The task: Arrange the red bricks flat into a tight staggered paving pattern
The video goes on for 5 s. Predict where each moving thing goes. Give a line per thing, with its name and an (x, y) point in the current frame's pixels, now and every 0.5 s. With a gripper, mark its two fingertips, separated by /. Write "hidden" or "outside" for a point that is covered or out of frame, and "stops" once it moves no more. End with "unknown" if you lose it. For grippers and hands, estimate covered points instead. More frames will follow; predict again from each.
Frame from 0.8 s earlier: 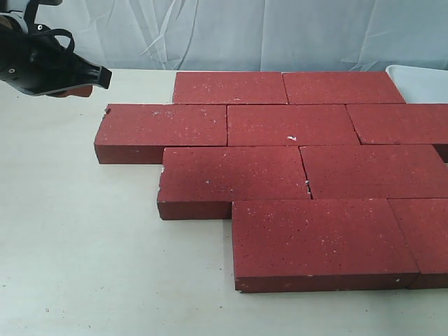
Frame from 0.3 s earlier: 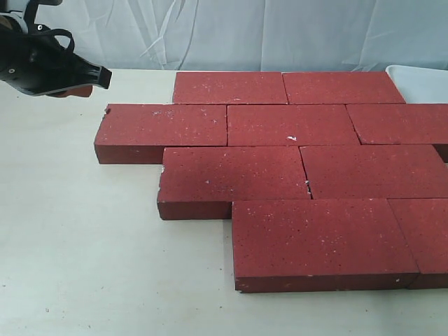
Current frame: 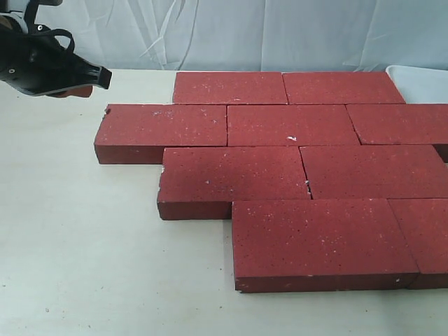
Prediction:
robot's left gripper: (90, 90)/(90, 90) (90, 90)/(90, 90) (90, 90)/(90, 90) (59, 85)/(59, 85) outside outside outside outside outside stops

